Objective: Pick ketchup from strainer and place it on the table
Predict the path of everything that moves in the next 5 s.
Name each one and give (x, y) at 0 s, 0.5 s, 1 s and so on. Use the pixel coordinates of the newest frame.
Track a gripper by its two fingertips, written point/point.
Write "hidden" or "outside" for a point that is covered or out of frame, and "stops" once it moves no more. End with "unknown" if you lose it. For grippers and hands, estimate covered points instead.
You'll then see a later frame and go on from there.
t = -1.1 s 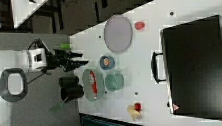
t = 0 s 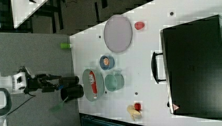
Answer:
red ketchup bottle: (93, 84) (93, 84) (93, 84) (93, 84) (93, 84) (88, 84) (83, 83) (77, 83) (63, 77) (79, 72) (102, 67)
black two-finger gripper: (61, 77)/(63, 87) (62, 84)/(66, 89) (72, 86)/(77, 89) (84, 86)/(89, 87) (91, 86)/(95, 86) (88, 85)/(92, 85) (83, 84)/(87, 85) (77, 84)/(82, 84) (62, 77)/(68, 78) (79, 72)/(85, 74) (102, 69)/(108, 70)

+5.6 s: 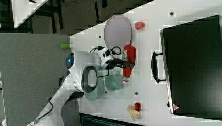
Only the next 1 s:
red ketchup bottle: (129, 62) (131, 67) (132, 70)
black two-finger gripper: (129, 64)/(135, 65) (131, 68)/(137, 69) (133, 71)/(138, 72)

